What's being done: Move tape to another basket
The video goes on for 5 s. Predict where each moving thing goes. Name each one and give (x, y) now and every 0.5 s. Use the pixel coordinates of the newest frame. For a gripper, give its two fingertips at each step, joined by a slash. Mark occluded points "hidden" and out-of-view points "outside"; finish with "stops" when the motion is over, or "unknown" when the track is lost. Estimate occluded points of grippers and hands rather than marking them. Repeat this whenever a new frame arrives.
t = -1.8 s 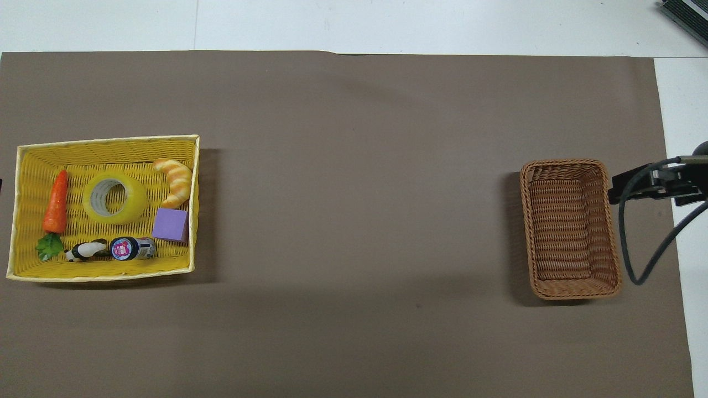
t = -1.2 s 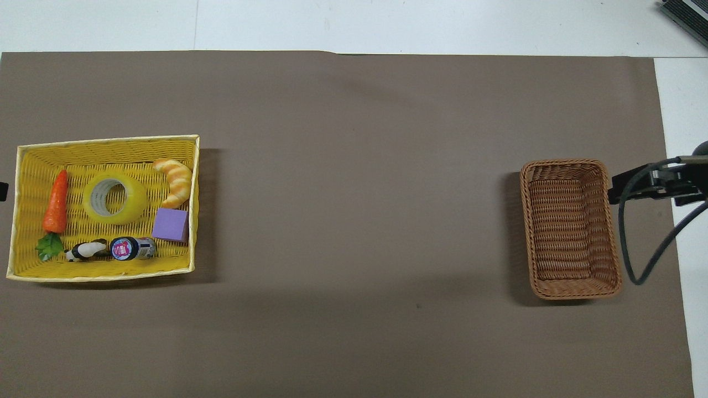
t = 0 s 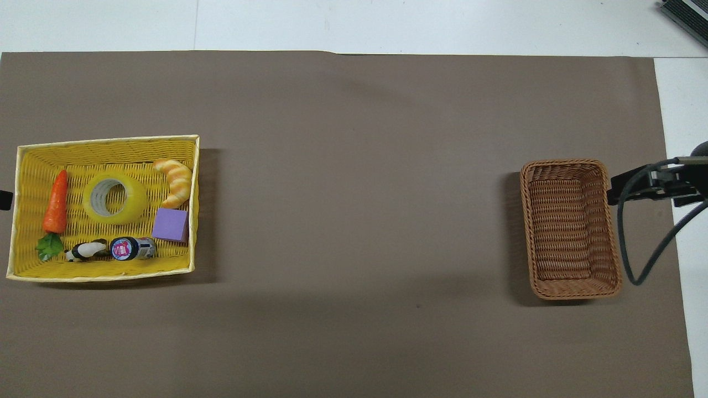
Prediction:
yellow tape roll: (115, 198) (115, 198) (115, 198) (115, 198) (115, 198) (115, 198) (115, 198) (116, 198) (114, 186) (160, 179) (244, 186)
left gripper: (11, 197)/(9, 206) (9, 197)/(7, 206) (28, 182)/(27, 188) (54, 183)/(53, 187) (80, 182)/(80, 186) (98, 185)/(99, 190) (107, 192)/(106, 196) (105, 195)/(103, 200) (99, 183)/(97, 187) (145, 174)/(142, 179) (229, 181)/(227, 185)
right gripper: (608, 193)/(608, 201) (607, 193)/(608, 201) (605, 193)/(606, 201) (602, 196)/(603, 204) (600, 200)/(601, 208) (599, 200)/(600, 208) (598, 199)/(599, 207) (597, 197)/(598, 205) (594, 199)/(595, 207) (559, 203)/(560, 211) (491, 205)/(492, 211)

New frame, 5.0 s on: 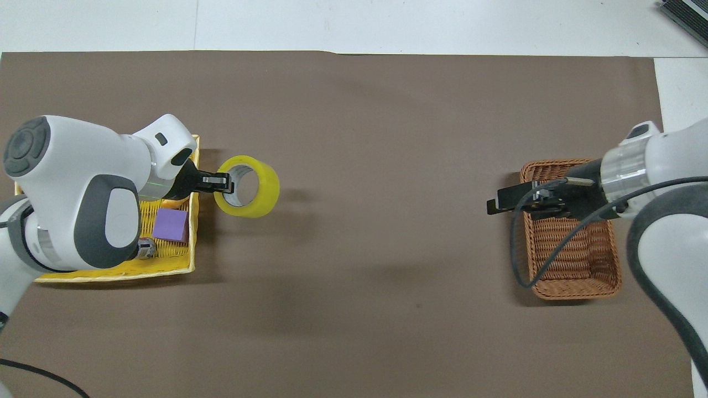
yellow tape roll: (247, 187) (301, 199) (336, 207) (347, 216) (358, 228) (359, 228) (357, 229) (362, 230) (454, 231) (538, 238) (581, 242)
left gripper: (232, 181)/(230, 186) (287, 195)/(285, 200) (322, 205)/(320, 209) (333, 214)/(331, 218) (345, 226)/(343, 231) (351, 222)/(349, 228) (348, 208)/(346, 216) (287, 195)/(285, 201) (135, 172)/(132, 179) (38, 171)/(34, 178) (22, 188)/(19, 197)
right gripper: (488, 205)/(489, 211) (431, 215)/(432, 221) (392, 222)/(393, 228) (375, 224)/(377, 230) (358, 224)/(361, 231) (358, 224)/(360, 230) (357, 224)/(360, 230) (362, 224)/(365, 230) (455, 224)/(458, 231) (538, 231)/(541, 237) (578, 236)/(580, 242)

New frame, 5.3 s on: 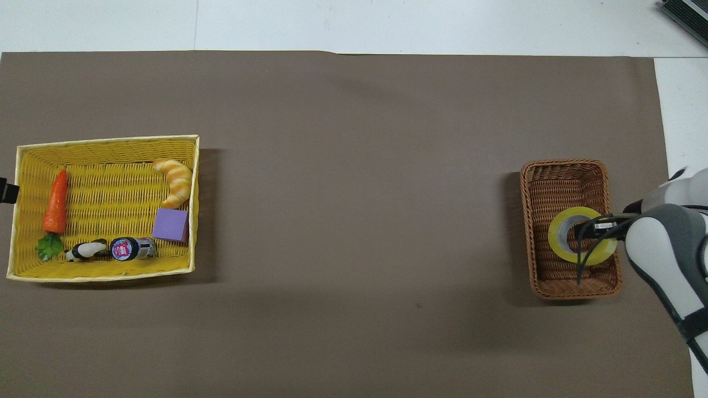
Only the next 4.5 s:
right gripper: (575, 230)/(577, 235) (576, 225)/(577, 235) (580, 216)/(580, 232) (607, 200)/(608, 210) (608, 191)/(609, 202) (611, 186)/(612, 196) (625, 194)/(625, 202) stops

